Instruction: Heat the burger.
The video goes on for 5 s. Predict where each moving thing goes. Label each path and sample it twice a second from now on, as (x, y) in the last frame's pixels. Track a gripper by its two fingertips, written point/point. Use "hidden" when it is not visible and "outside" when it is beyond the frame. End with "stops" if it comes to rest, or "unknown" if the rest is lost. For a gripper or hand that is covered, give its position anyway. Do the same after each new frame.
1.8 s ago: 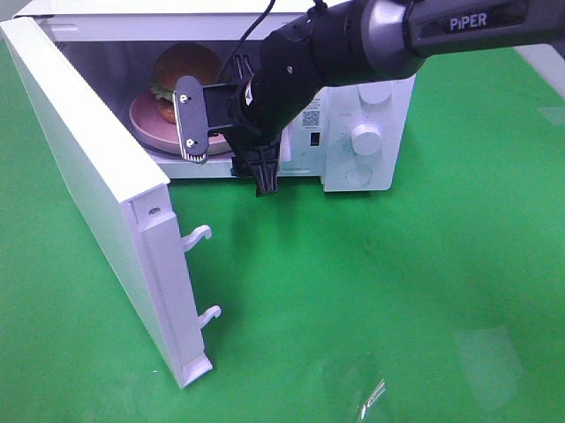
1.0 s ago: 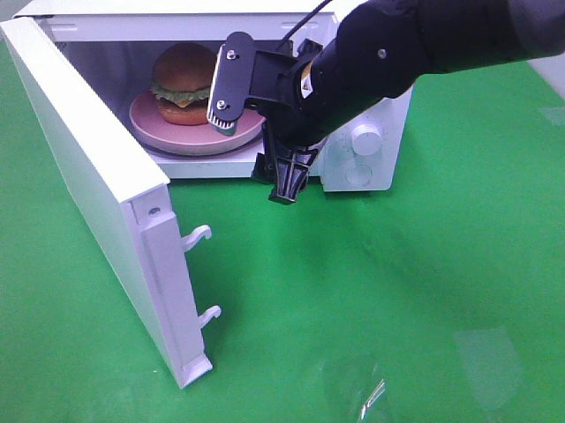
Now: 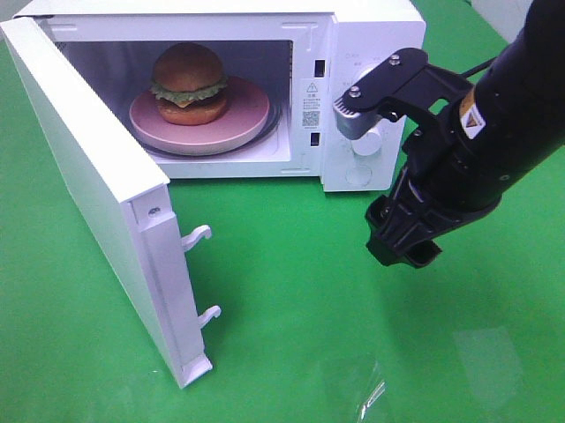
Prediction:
right gripper: (373, 245)/(374, 211) (433, 286)/(448, 253) (470, 310)/(493, 278) outside outside outside outside outside outside outside outside

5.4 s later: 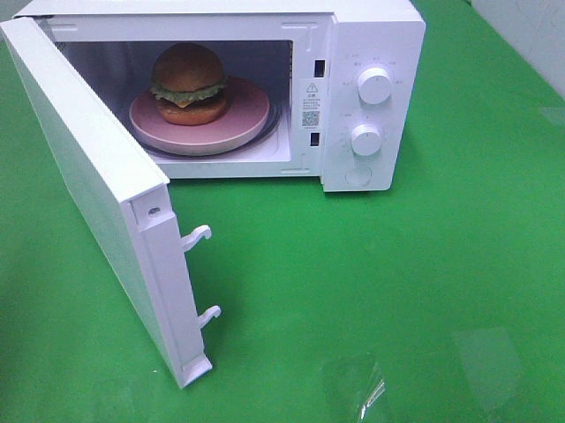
white microwave door: (103, 192) (103, 192) (103, 192) (109, 189) (137, 170) (174, 135) (181, 118) (182, 112) stops
left gripper: outside outside outside outside (91, 122)/(95, 129) (167, 106)/(171, 112) (235, 88)/(240, 94) (282, 79)/(288, 84) (292, 100)/(305, 110) (273, 153)/(292, 166) (248, 181)/(261, 189)

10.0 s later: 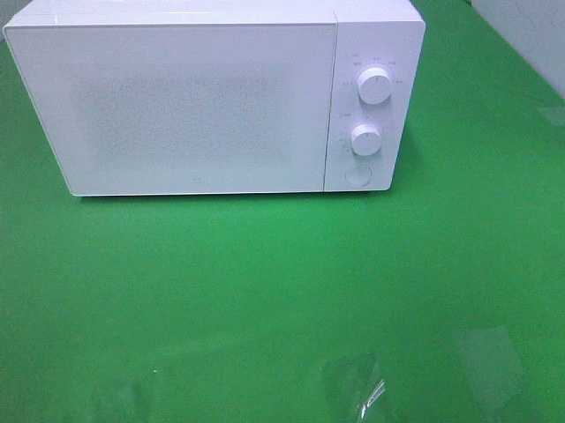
right gripper: outside outside outside outside outside (405, 134)/(481, 141) (381, 143)/(457, 146) (351, 147)/(424, 147) (338, 139)/(407, 139) (335, 137)/(401, 137) (348, 138)/(384, 138)

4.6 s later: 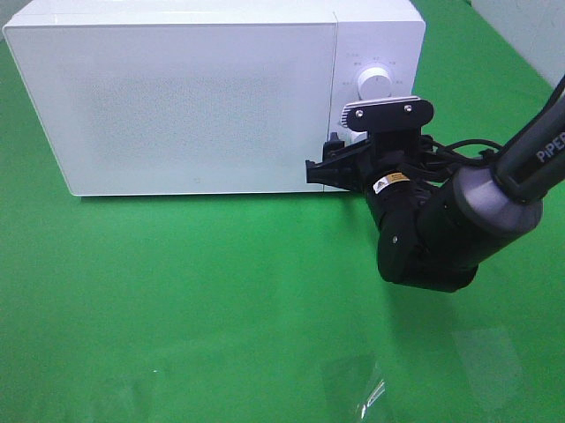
right gripper: (335, 137)/(400, 137) (351, 138)/(380, 138) (357, 132)/(375, 147) (363, 126)/(369, 154) (369, 126)/(364, 154) (369, 126)/(364, 154) (378, 131)/(370, 176) (371, 129)/(376, 185) (341, 144)/(378, 189) (322, 208)/(349, 235) (346, 254)/(363, 269)

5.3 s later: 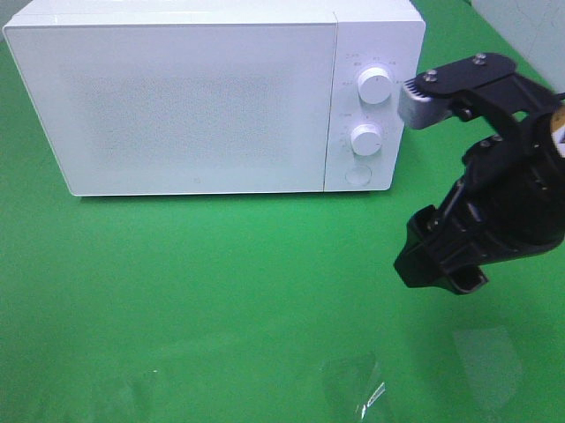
right gripper: (399, 264)/(411, 278) (510, 256)/(523, 278) outside outside outside outside outside outside outside outside (530, 88)/(532, 115)

